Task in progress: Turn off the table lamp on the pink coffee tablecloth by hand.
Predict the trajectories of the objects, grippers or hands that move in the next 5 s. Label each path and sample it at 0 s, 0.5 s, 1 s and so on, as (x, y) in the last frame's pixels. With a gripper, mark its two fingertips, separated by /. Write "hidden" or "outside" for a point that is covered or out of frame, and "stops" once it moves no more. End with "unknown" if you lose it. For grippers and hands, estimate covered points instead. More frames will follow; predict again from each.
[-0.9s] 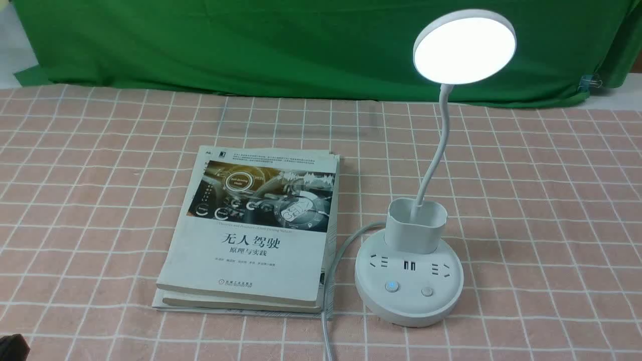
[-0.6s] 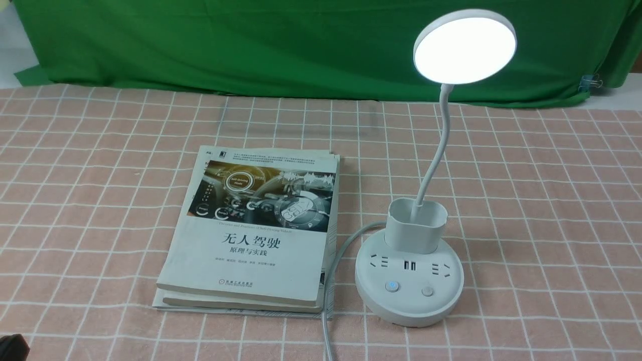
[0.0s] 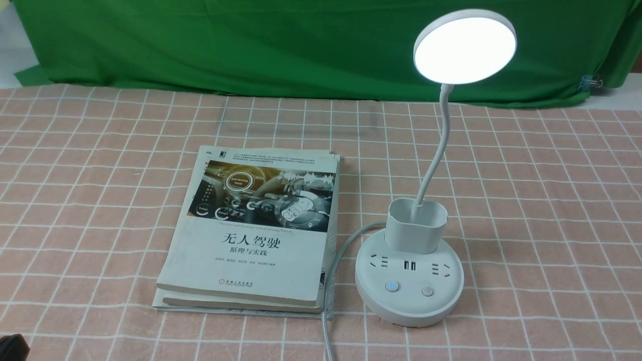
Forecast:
robot's right gripper: outside outside outside outside (486, 302)/(491, 300) (411, 266)/(416, 264) (413, 269)/(417, 267) (415, 245)/(418, 244) (412, 266)/(415, 265) (416, 244)/(419, 243) (503, 267)/(507, 265)

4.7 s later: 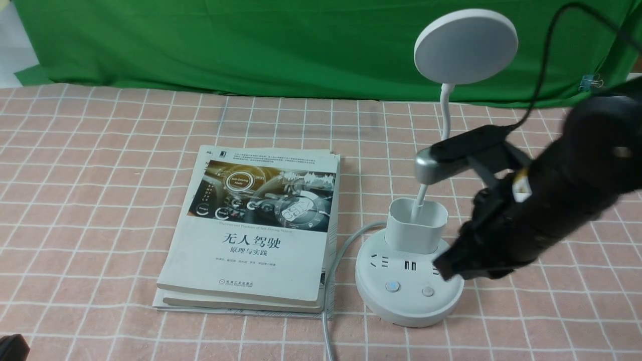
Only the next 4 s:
robot's right gripper: (442, 246)/(445, 245) (533, 250)/(538, 247) (626, 228)/(629, 226) outside outside outside outside stops

